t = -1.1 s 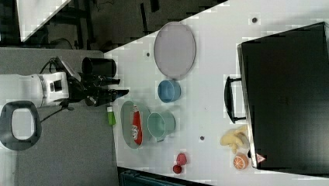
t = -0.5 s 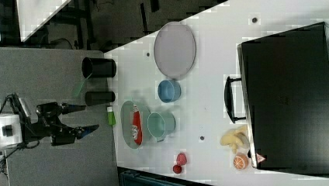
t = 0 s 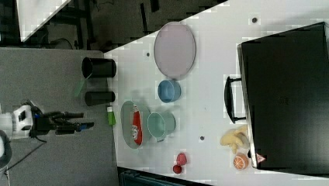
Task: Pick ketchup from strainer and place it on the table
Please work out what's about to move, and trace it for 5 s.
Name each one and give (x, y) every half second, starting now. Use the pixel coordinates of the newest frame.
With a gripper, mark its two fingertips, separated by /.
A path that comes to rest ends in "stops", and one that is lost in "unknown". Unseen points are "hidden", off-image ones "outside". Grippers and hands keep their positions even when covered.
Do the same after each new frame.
red ketchup bottle: (137, 126) (137, 126) (137, 126) (137, 126) (137, 126) (137, 126) (129, 125) (103, 128) (101, 113) (119, 94) (155, 82)
black robot gripper: (84, 115)/(94, 124) (99, 122)/(108, 128) (115, 129)/(122, 131) (126, 132)/(131, 132) (131, 130)/(136, 131) (136, 128)/(140, 129) (131, 129)/(135, 130) (104, 132)/(110, 133) (102, 118)/(108, 119) (120, 100)/(126, 102) (154, 88)/(160, 92)

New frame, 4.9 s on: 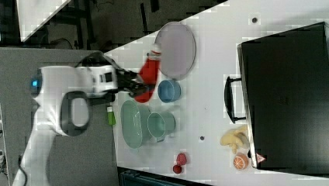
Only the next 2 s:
red ketchup bottle: (148, 77) (177, 99) (186, 103) (192, 104) (195, 105)
black robot gripper: (148, 83)/(154, 87) (174, 104)/(180, 109) (181, 107)/(187, 112) (185, 108)/(191, 112) (188, 108)/(193, 112)

